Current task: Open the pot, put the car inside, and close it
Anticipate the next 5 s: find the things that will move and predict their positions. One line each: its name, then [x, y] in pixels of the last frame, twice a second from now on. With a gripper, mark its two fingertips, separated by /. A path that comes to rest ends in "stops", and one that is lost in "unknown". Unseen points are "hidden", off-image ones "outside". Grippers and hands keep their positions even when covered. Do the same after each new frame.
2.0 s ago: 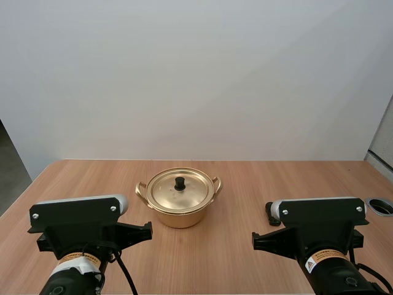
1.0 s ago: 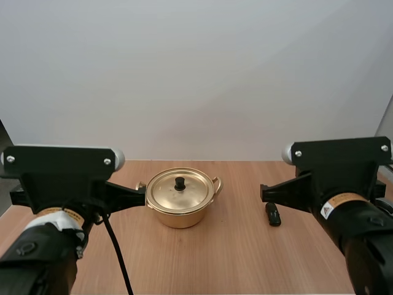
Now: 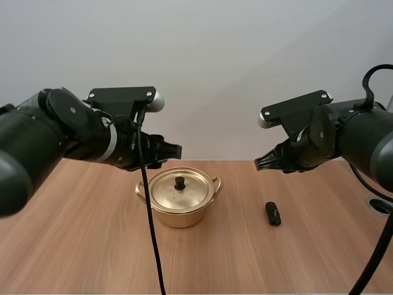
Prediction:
gold pot lid with black knob: [180, 190] [180, 190] [180, 190] [180, 190] [181, 187] [182, 169] [179, 128] [175, 87] [172, 53] [170, 45] [157, 0]
small black toy car: [273, 214] [273, 214] [273, 214] [273, 214] [273, 214] [273, 214] [273, 214] [273, 214] [273, 212] [275, 202] [263, 157]
robot's left gripper: [140, 154]/[163, 156] [171, 165]/[191, 175] [171, 176]/[189, 186] [174, 174]/[190, 183] [178, 182]/[186, 186] [181, 168]/[189, 172] [176, 106]/[185, 112] [167, 50]/[178, 57] [166, 42]/[178, 49] [164, 36]/[177, 43] outside
robot's right gripper: [284, 161]/[297, 157] [274, 171]/[306, 161] [274, 172]/[306, 161] [274, 172]/[306, 161] [274, 172]/[306, 161] [270, 184]/[301, 175] [261, 208]/[289, 200] [264, 219]/[290, 214] [269, 219]/[281, 217] [269, 216]/[282, 214] [257, 160]/[270, 158]

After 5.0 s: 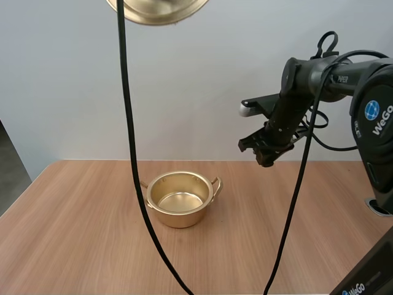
gold pot lid with black knob: [157, 0] hidden hidden hidden [157, 9] [172, 52] [174, 126] [174, 171] [176, 180] [179, 187] [179, 189]
small black toy car: [263, 157] [204, 156] [186, 194] [183, 201] [181, 206] [181, 206] [181, 206] [181, 206] [181, 206] [181, 206] hidden
robot's left gripper: outside outside outside outside outside [168, 26]/[180, 32] [172, 119]/[180, 125] [174, 160]/[182, 165] [175, 171]/[183, 176] [177, 179]/[185, 182] [174, 179]/[189, 187]
robot's right gripper: [257, 160]/[270, 158] [201, 161]/[212, 157] [184, 200]/[194, 195] [179, 206]/[195, 198] [207, 172]/[218, 167] [273, 124]/[273, 124] [275, 111]/[275, 111] [273, 110]/[273, 110] stops

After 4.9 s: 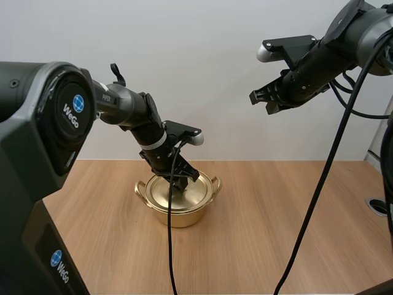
robot's left gripper: [176, 181]/[186, 186] [175, 156]/[191, 164] [179, 77]/[179, 77] [149, 16]/[149, 16] [95, 34]/[95, 34] [93, 81]/[94, 81] [95, 117]/[95, 117] [114, 168]/[114, 168] [119, 202]/[120, 202] [119, 208]/[120, 208] [119, 208]/[120, 208]
robot's right gripper: [271, 109]/[271, 109] [271, 108]/[271, 108] [255, 100]/[255, 100] [246, 33]/[246, 33] [306, 1]/[306, 1] [298, 65]/[298, 65] [288, 109]/[288, 109] [269, 174]/[269, 174] [273, 206]/[273, 206] [263, 218]/[263, 218] [260, 218]/[260, 218]

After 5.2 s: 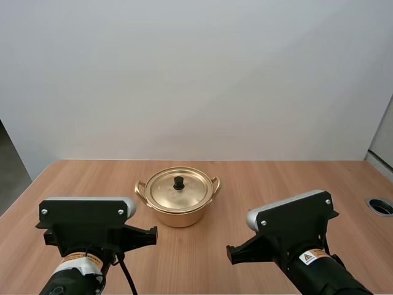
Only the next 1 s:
robot's right gripper: [254, 215]/[254, 215] [259, 214]/[259, 214] [274, 218]/[274, 218]

